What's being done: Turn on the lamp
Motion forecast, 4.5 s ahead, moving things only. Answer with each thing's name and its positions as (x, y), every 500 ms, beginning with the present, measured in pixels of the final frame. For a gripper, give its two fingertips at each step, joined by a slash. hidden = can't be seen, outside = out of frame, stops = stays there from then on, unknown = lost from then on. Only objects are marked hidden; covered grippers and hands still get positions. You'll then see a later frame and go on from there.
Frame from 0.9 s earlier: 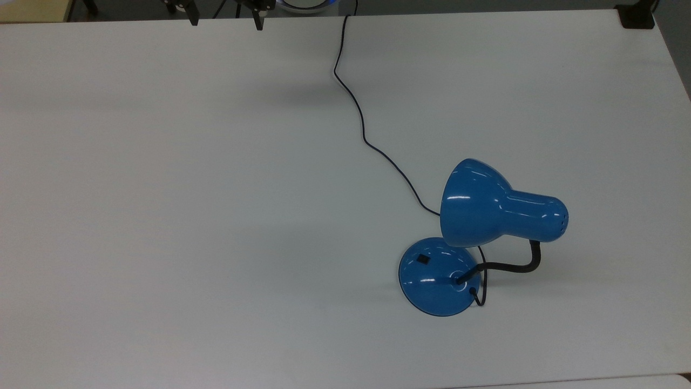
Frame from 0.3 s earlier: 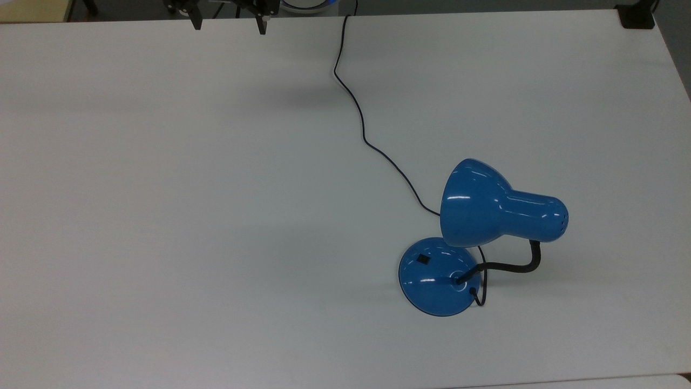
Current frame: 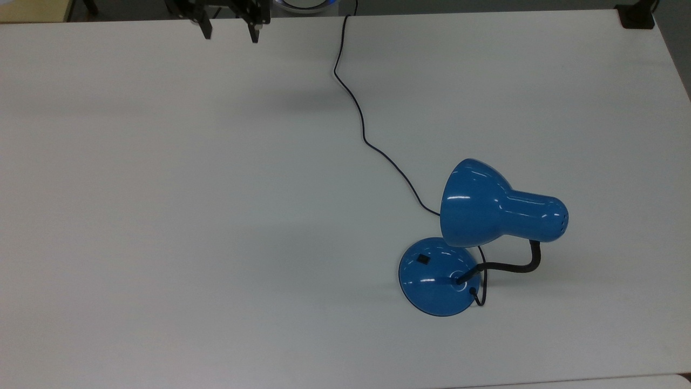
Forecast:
gripper: (212, 34)/(255, 38) (284, 121)/(284, 121) (358, 199)/(358, 199) (401, 238)/(401, 238) (428, 258)/(428, 258) (426, 262)/(427, 262) (427, 266)/(427, 267) (435, 268)/(435, 268) (387, 216)/(388, 216) (273, 75)/(290, 75)

